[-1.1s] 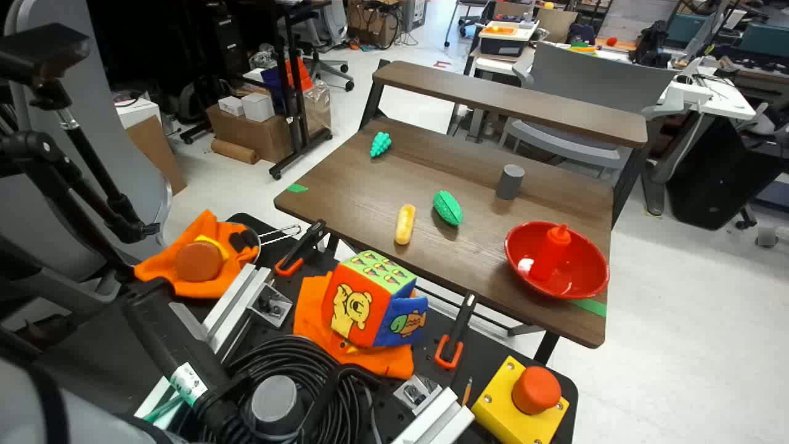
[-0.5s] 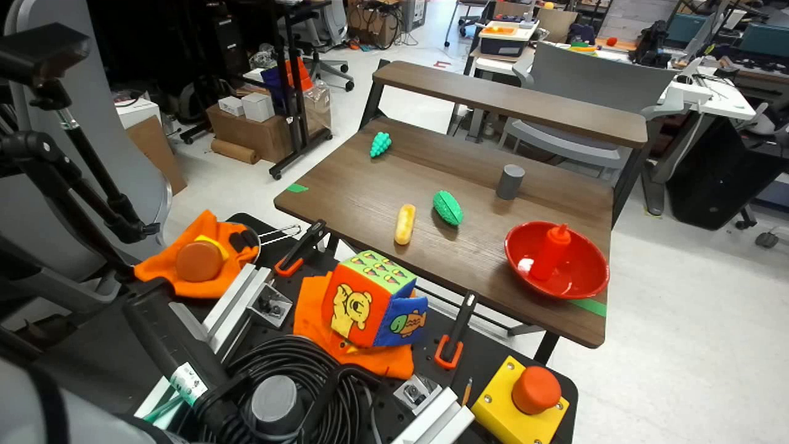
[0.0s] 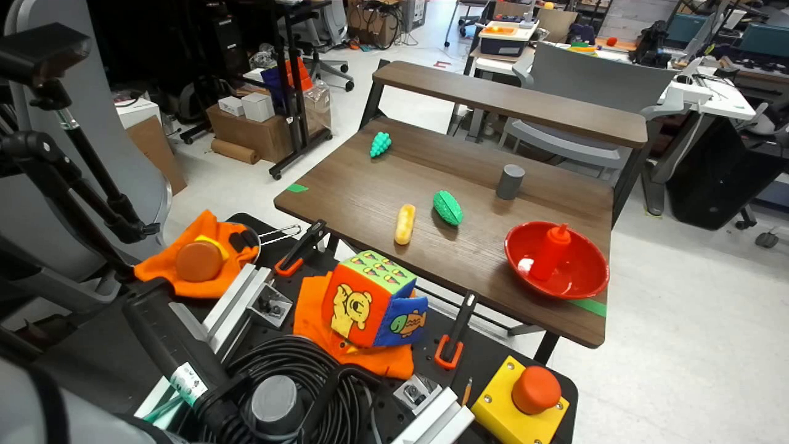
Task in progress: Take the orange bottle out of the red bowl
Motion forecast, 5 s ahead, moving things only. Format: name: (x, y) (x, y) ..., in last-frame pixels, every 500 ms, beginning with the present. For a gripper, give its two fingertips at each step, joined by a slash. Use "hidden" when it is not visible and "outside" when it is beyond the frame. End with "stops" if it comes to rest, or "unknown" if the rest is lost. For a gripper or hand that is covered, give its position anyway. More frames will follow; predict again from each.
orange squeeze bottle: (550, 253) (550, 253) (550, 253) (550, 253) (550, 253) (550, 253) (550, 253) (551, 251) (558, 236) (568, 212) (578, 188)
gripper: outside outside (488, 57)/(405, 45) (571, 151)/(494, 132) (616, 200)/(541, 183) (612, 232)/(545, 215) (594, 247)/(534, 232) (564, 258)/(530, 249) (575, 238)/(551, 231) (618, 162)/(592, 153) (607, 171)/(586, 163)

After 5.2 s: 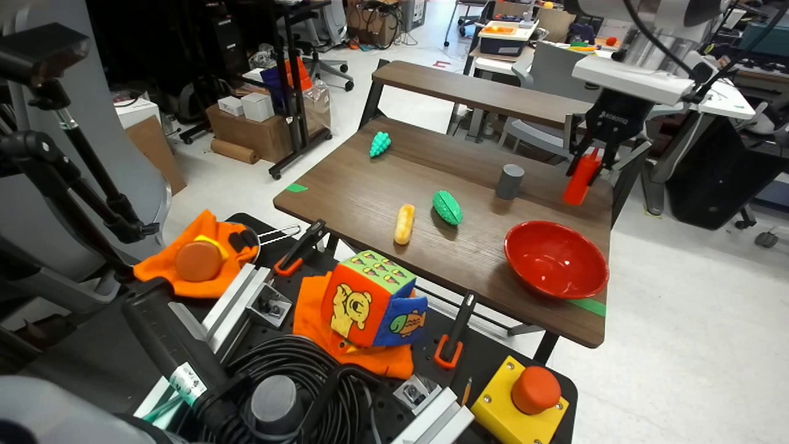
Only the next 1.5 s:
orange squeeze bottle: (582, 179) (562, 190) stops
gripper: (589, 186)/(571, 178) (568, 195)/(551, 188) (578, 205)/(544, 189) (619, 149)/(568, 132)

